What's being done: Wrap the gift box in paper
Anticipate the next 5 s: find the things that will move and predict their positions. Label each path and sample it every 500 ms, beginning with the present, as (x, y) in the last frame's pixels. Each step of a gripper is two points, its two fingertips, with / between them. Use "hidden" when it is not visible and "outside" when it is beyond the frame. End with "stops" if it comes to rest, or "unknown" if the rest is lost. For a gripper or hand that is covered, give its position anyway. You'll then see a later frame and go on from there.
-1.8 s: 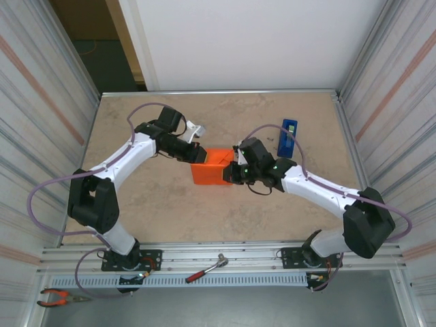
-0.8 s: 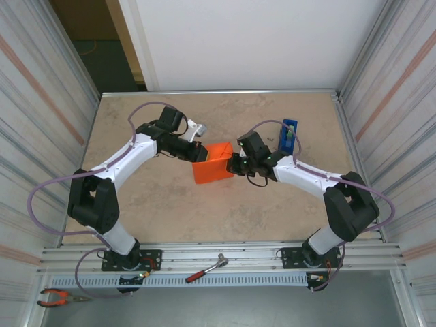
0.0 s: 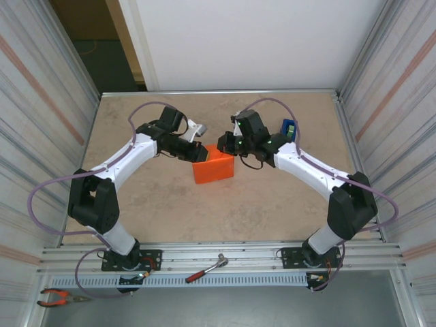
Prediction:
robot's right gripper: (218, 144)/(219, 145) (218, 152)/(218, 152) (218, 151)/(218, 152) (218, 152)/(218, 152) (251, 118)/(268, 128) (296, 128)/(307, 141) (294, 136)/(298, 144) (291, 137)/(295, 143) (289, 138)/(291, 142) stops

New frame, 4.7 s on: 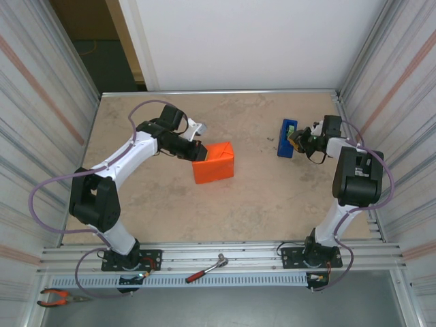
piece of clear tape: (288, 142) (288, 142) (288, 142) (288, 142) (287, 147) (286, 153) (285, 155) (281, 158) (268, 153) (234, 150) (224, 153)
robot's right gripper: (289, 138)/(291, 142) (289, 139)/(291, 142) (290, 140)/(290, 141) (291, 134)/(291, 134) (288, 144)/(288, 144) (287, 153)/(287, 153) (286, 153)/(286, 153) (281, 158)/(281, 158) (269, 146)/(270, 147) (229, 148)/(229, 148) (220, 153)/(220, 154)

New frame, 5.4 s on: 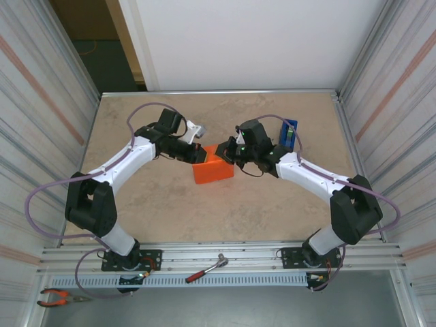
robot's left gripper: (206, 159)/(207, 159) (207, 159)/(207, 159) (207, 159)/(207, 159) (207, 159)/(207, 160) (207, 160)/(208, 160) (205, 157)/(206, 157) (210, 143)/(211, 143) (214, 149)/(215, 148) (213, 150)/(214, 150) (210, 151)/(211, 151) (207, 158)/(208, 158)

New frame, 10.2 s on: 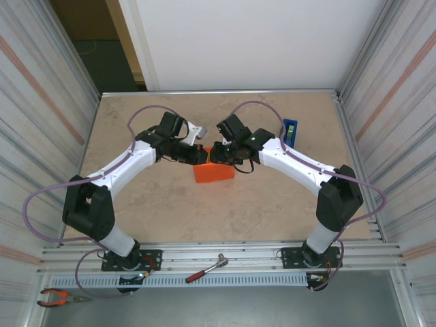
robot's right gripper: (213, 158)/(218, 159) (212, 158)/(220, 158) (223, 150)/(224, 150) (212, 146)/(213, 146) (211, 148)/(212, 148) (212, 151)/(213, 151) (213, 156)/(213, 156) (213, 161)/(214, 161) (213, 163)/(214, 163) (215, 167)/(215, 167) (215, 167)/(215, 167)

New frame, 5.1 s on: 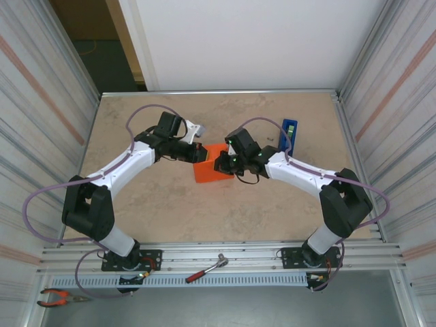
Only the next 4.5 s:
robot's left gripper: (208, 157)/(208, 157) (208, 157)/(208, 157) (208, 157)/(208, 157) (208, 157)/(208, 157) (208, 157)/(208, 157) (208, 155)/(208, 156) (208, 156)/(208, 156) (208, 155)/(208, 155) (201, 145)/(213, 147) (177, 157)/(196, 159)
robot's right gripper: (215, 167)/(215, 167) (214, 167)/(214, 167) (226, 175)/(227, 175) (220, 164)/(221, 164) (216, 162)/(216, 162) (215, 160)/(216, 160) (216, 164)/(216, 164) (215, 161)/(216, 161) (237, 160)/(238, 161) (241, 160)/(259, 166)

